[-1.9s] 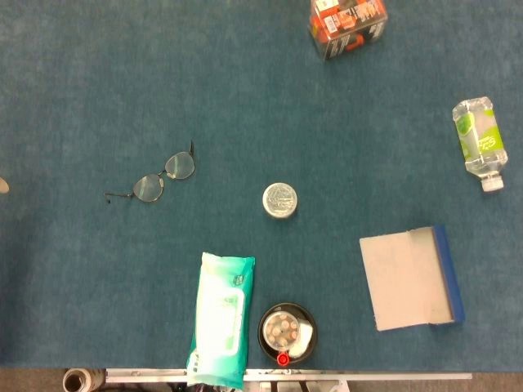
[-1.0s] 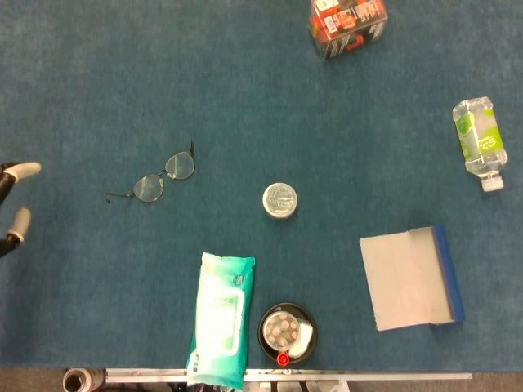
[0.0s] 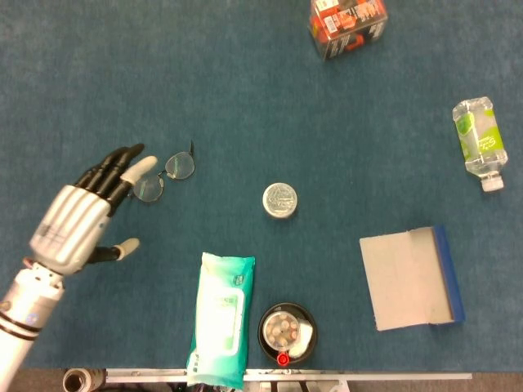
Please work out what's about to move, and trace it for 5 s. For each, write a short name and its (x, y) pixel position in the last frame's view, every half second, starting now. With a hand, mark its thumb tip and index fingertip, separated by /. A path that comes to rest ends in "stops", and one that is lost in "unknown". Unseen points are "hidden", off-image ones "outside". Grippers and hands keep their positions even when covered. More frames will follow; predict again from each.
thin-framed eyeglasses: (162, 176) (162, 176) (162, 176) (161, 176) (160, 179) (159, 181) (159, 181) (159, 181) (160, 181) (161, 183) (154, 187)
five-fingered robot hand: (138, 242)/(156, 159) (164, 222)/(186, 142) (161, 207)/(178, 126) (145, 193)/(156, 111) (124, 180)/(132, 100) (115, 182)/(122, 102) (91, 187)/(99, 111) (89, 167)/(98, 101) (120, 167)/(133, 102) (163, 171)/(181, 111) (166, 171)/(184, 112)

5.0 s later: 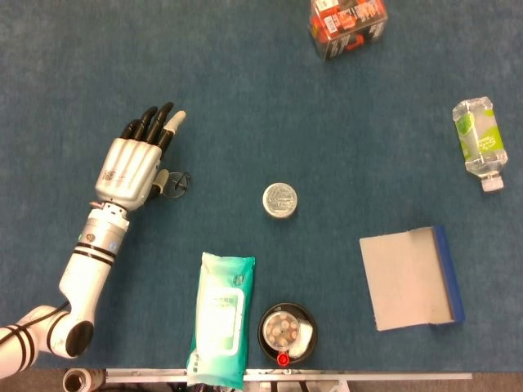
five-fingered robot hand: (166, 171)/(184, 112) (164, 174)/(183, 117) (128, 168)/(142, 105) (128, 176)/(142, 108) (187, 187)/(209, 120) (217, 181)/(242, 115) (220, 175)/(247, 111) (202, 161)/(226, 101) (186, 161)/(207, 104) (174, 162)/(193, 105) (177, 170)/(196, 114)

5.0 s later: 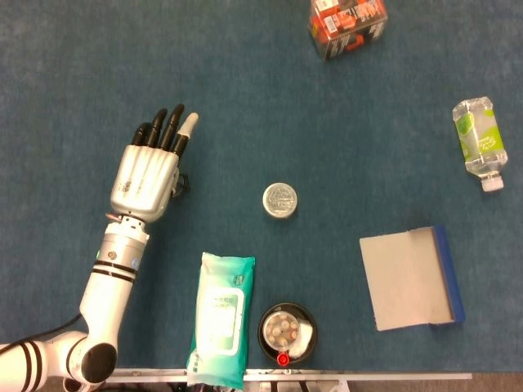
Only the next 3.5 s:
five-fingered robot hand: (177, 170)/(196, 114) (171, 164)/(193, 103) (156, 168)/(177, 106) (146, 172)/(166, 111) (145, 177)/(165, 118) (146, 181)/(166, 123) (144, 175)/(164, 114) (30, 157)/(39, 91)

